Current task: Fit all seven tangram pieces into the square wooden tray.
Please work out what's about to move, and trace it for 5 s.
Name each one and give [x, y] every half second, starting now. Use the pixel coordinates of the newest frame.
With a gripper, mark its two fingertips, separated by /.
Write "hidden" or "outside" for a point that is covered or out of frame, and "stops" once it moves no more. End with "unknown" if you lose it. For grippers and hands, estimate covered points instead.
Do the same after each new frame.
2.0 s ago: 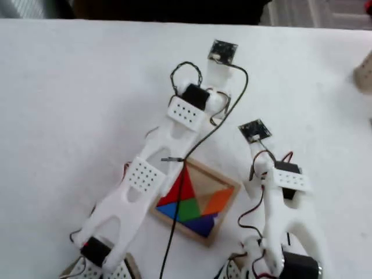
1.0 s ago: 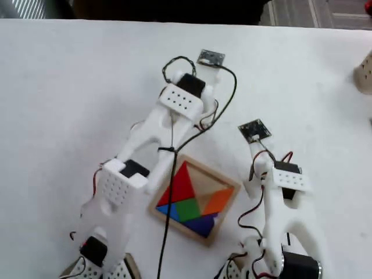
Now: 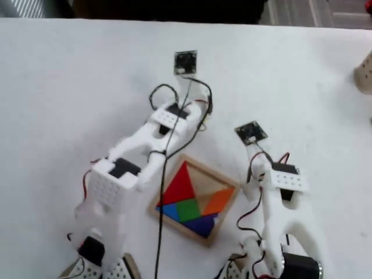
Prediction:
yellow triangle tangram piece: [194, 111] [194, 111] [194, 111] [194, 111] [194, 111] [194, 111] [194, 111] [194, 111] [191, 105] [188, 99] [184, 99]
left gripper: [189, 109]/[195, 109] [188, 113]/[194, 113] [187, 109]/[193, 109] [188, 116]/[194, 116] [189, 123]/[195, 122] [181, 117]/[187, 116] [155, 126]/[160, 126] [89, 140]/[94, 138] stops
right gripper: [249, 199]/[255, 196] [249, 199]/[255, 196] [249, 199]/[255, 196] [249, 199]/[255, 196] [249, 199]/[255, 196] [249, 199]/[255, 196] [249, 199]/[255, 196] [237, 166]/[242, 163] [219, 139]/[225, 136] [202, 112]/[207, 108] [194, 101]/[200, 98]

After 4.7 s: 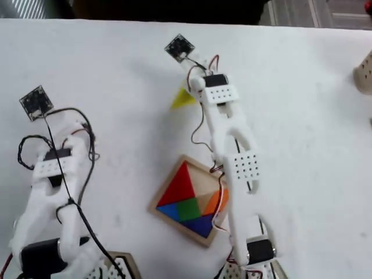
yellow triangle tangram piece: [187, 97] [182, 101] [178, 103] [178, 103] [178, 103] [177, 104] [176, 104] [176, 105] [173, 106] [170, 108] [167, 109]
left gripper: [88, 143]/[94, 140] [88, 143]/[94, 140] [88, 143]/[94, 140] [88, 143]/[94, 140] [88, 143]/[94, 140] [88, 142]/[93, 139] [88, 142]/[93, 139] [87, 141]/[92, 138] [86, 134]/[91, 131] [84, 126]/[90, 123] [87, 114]/[92, 111]
right gripper: [195, 101]/[200, 98] [194, 101]/[200, 98] [196, 103]/[201, 100] [199, 107]/[205, 104] [203, 112]/[209, 109] [198, 114]/[204, 111] [193, 116]/[199, 113] [194, 109]/[199, 106] [193, 116]/[199, 114] [193, 123]/[199, 121] [196, 135]/[202, 133]

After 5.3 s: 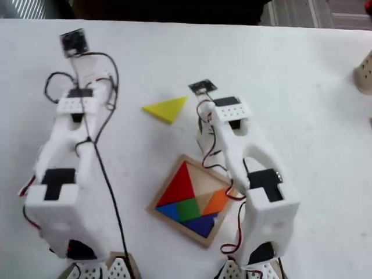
yellow triangle tangram piece: [167, 109] [167, 109] [169, 111] [186, 133] [185, 133] [184, 133] [182, 131] [178, 126] [187, 136] [197, 146] [200, 149]
left gripper: [99, 95]/[105, 94] [131, 99]/[137, 98] [150, 113]/[156, 115] [163, 145]/[170, 147] [138, 143]/[153, 142] [112, 141]/[136, 137] [93, 139]/[124, 132] [93, 138]/[123, 129] stops
right gripper: [205, 155]/[212, 153] [212, 159]/[219, 157] [212, 159]/[219, 157] [212, 159]/[218, 156] [210, 153]/[215, 150] [207, 148]/[211, 143] [200, 140]/[204, 135] [182, 129]/[187, 125] [189, 130]/[193, 125] [200, 137]/[204, 132] [200, 157]/[204, 152]

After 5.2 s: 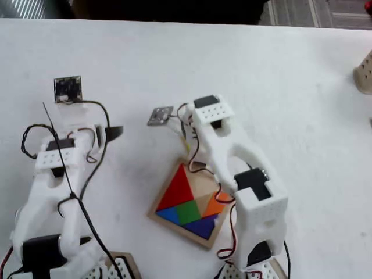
yellow triangle tangram piece: [200, 149] [200, 149] [197, 133] hidden hidden hidden hidden hidden hidden [213, 141] [213, 141]
right gripper: [198, 164]/[202, 160] [199, 163]/[203, 159] [202, 148]/[206, 143] [196, 148]/[200, 144] [190, 149]/[195, 145] [188, 149]/[193, 144] [190, 148]/[195, 143] [192, 147]/[197, 143] [197, 149]/[201, 144] [202, 151]/[207, 146] [211, 158]/[215, 153]

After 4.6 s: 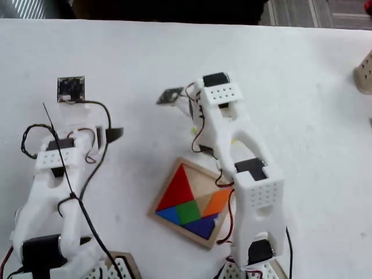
yellow triangle tangram piece: [213, 141] [213, 141] [214, 138] [209, 135] [206, 134] [205, 134] [205, 134] hidden hidden hidden [209, 134]
right gripper: [203, 151]/[208, 146] [213, 159]/[217, 155] [213, 153]/[217, 148] [214, 146]/[218, 142] [209, 145]/[213, 141] [206, 141]/[211, 136] [203, 139]/[209, 135] [196, 141]/[202, 138] [187, 145]/[193, 142] stops

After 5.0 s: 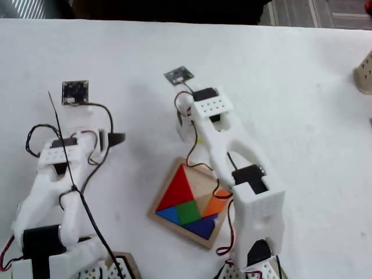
left gripper: [95, 141]/[126, 136] [95, 141]/[126, 136] [95, 141]/[126, 136] [88, 138]/[118, 131] [71, 139]/[98, 127] [57, 141]/[83, 127] [49, 142]/[74, 128] stops
right gripper: [185, 143]/[192, 140] [184, 146]/[191, 143] [185, 146]/[191, 143] [187, 146]/[193, 143] [185, 143]/[192, 140] [182, 140]/[188, 138] [178, 139]/[185, 137] [178, 142]/[184, 140] [177, 146]/[183, 143] [178, 149]/[184, 145] [187, 146]/[193, 142]

